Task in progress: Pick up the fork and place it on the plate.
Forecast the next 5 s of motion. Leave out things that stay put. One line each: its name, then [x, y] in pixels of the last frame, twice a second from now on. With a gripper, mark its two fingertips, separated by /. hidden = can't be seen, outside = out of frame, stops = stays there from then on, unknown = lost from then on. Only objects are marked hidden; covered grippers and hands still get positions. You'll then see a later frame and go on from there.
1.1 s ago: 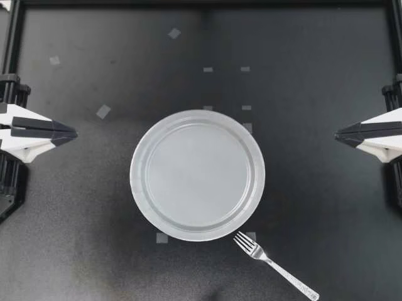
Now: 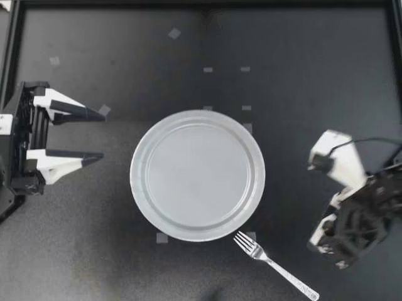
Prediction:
silver fork: [276, 266] [276, 266] [276, 266] [275, 266] [241, 216] [184, 132] [146, 116] [126, 128] [119, 130] [118, 129] [124, 123]
robot's left gripper: [101, 116]/[98, 159] [100, 116]/[98, 160] [100, 119]/[98, 163] [100, 120]/[98, 163] [100, 121]/[98, 164] [106, 100]/[105, 148] [125, 102]/[125, 150] [127, 124]/[122, 172] [125, 143]/[124, 151] [124, 140]/[123, 148] [115, 139]/[114, 146]
robot's right gripper: [308, 250]/[319, 231] [273, 260]/[284, 239] [267, 277]/[278, 255] [266, 273]/[275, 255] [247, 263]/[248, 261] [202, 118]/[202, 116] [133, 112]/[133, 110] [124, 122]/[123, 119] [123, 124]/[122, 122] [121, 125]/[119, 119] [134, 135]/[123, 86]

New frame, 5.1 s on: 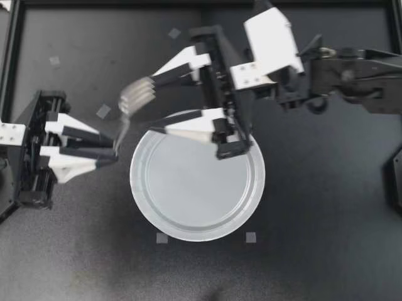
silver fork: [126, 121] [129, 144] [133, 166] [134, 185] [131, 185] [129, 185] [128, 185] [128, 186] [124, 187] [111, 191] [111, 191]
robot's left gripper: [115, 147]/[114, 155] [88, 183]/[88, 188] [86, 191]/[87, 196] [94, 197]/[95, 202] [90, 199]/[90, 204] [87, 191]/[92, 215] [89, 189]/[94, 217] [88, 190]/[93, 217] [86, 190]/[92, 217] [87, 190]/[92, 217] [108, 176]/[111, 208]
robot's right gripper: [147, 126]/[139, 77] [216, 129]/[215, 91] [223, 128]/[226, 92] [218, 135]/[221, 101] [214, 140]/[216, 107] stops

